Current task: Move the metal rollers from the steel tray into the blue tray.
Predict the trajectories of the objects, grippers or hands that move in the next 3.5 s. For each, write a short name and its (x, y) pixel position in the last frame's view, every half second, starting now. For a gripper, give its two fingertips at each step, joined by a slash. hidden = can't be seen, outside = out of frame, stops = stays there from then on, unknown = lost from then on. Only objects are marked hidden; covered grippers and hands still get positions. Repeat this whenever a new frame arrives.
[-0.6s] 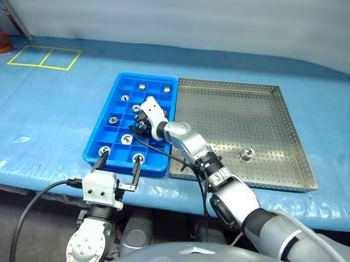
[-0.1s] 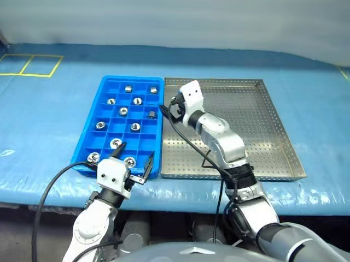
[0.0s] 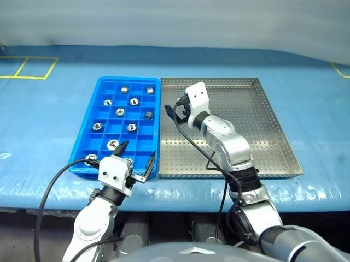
metal roller: hidden hidden (219, 141) (209, 131) (178, 117) (148, 125) (154, 139) (147, 142)
left gripper: (128, 140)/(155, 151) (133, 139)/(159, 151) (138, 138)/(163, 151) (137, 139)/(162, 151) (123, 146)/(150, 154) (110, 156)/(139, 159) (111, 156)/(140, 160) (101, 138)/(130, 146)
right gripper: (165, 105)/(186, 99) (183, 119)/(203, 115) (202, 134)/(221, 130) (201, 131)/(215, 128) (169, 119)/(183, 115) (141, 129)/(154, 121) (140, 141)/(158, 131) (159, 132)/(178, 119)

